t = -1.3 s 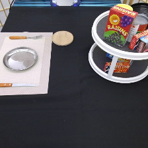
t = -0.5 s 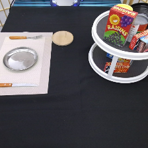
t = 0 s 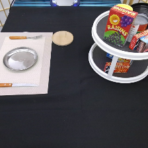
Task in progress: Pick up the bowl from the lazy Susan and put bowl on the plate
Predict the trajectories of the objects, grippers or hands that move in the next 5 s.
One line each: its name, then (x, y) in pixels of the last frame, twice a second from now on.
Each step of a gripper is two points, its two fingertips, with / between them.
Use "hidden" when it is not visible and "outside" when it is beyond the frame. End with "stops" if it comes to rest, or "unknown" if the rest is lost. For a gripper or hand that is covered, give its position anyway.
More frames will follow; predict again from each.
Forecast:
black bowl: (141, 13) (141, 13) (141, 13) (141, 13) (141, 13) (137, 12) (133, 11) (126, 11) stops
red raisins box: (120, 26) (120, 26) (120, 26) (120, 26) (120, 27) (126, 29) (133, 31) (142, 31) stops
green canister with yellow lid: (120, 20) (120, 20) (120, 20) (120, 20) (120, 21) (122, 22) (124, 24) (129, 26) stops
red butter box: (140, 40) (140, 40) (140, 40) (140, 40) (141, 40) (144, 40) (147, 41) hidden hidden hidden hidden
red butter box: (117, 68) (117, 68) (117, 68) (117, 68) (118, 68) (123, 68) (128, 68) (135, 67) stops
yellow and blue can: hidden hidden hidden hidden hidden hidden (102, 47) (101, 51) stops
gripper: outside (86, 3)/outside (87, 16)/(104, 9) (85, 28)/(101, 21) (85, 31)/(101, 24) (83, 34)/(99, 27) (84, 39)/(101, 33) (87, 45)/(104, 38) (83, 36)/(102, 27) (78, 24)/(96, 16) (87, 19)/(104, 13)

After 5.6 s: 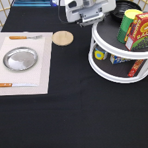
black bowl: (125, 11) (124, 12) (118, 13) (115, 15) (114, 15) (114, 15) (113, 16) stops
red raisins box: (143, 31) (144, 31) (147, 31) (147, 35) (147, 35) (147, 37) (147, 39) stops
green canister with yellow lid: (129, 26) (131, 26) (136, 27) (139, 27) (139, 27) (140, 27) (140, 27) stops
red butter box: (136, 67) (137, 66) (142, 64) (144, 62) (144, 62) (144, 61) stops
yellow and blue can: (101, 52) (101, 53) (104, 57) (107, 60) (108, 61) (108, 61) (109, 62) stops
gripper: (85, 26)/(101, 21) (85, 27)/(101, 22) (86, 34)/(103, 28) (87, 40)/(104, 32) (88, 45)/(104, 36) (88, 45)/(105, 34) (86, 25)/(105, 12) (83, 2)/outside (81, 2)/outside (88, 6)/outside (86, 13)/(103, 8)

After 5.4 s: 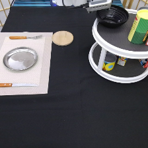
black bowl: (112, 16) (111, 12) (109, 9) (105, 5) (85, 1) (67, 1) (51, 7) (35, 20) (25, 34) (15, 48) (16, 54)
gripper: (92, 12)/(106, 9) (98, 11)/(102, 11) (97, 11)/(97, 11) outside outside outside outside (39, 11)/(39, 11) (27, 24)/(27, 24) (22, 37)/(22, 37) (23, 45)/(23, 45)

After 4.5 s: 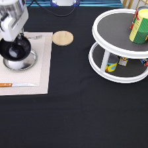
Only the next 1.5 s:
black bowl: (15, 48) (16, 54) stops
gripper: (22, 37)/(22, 37) (23, 45)/(23, 45) (26, 45)/(26, 45) (28, 33)/(27, 44)

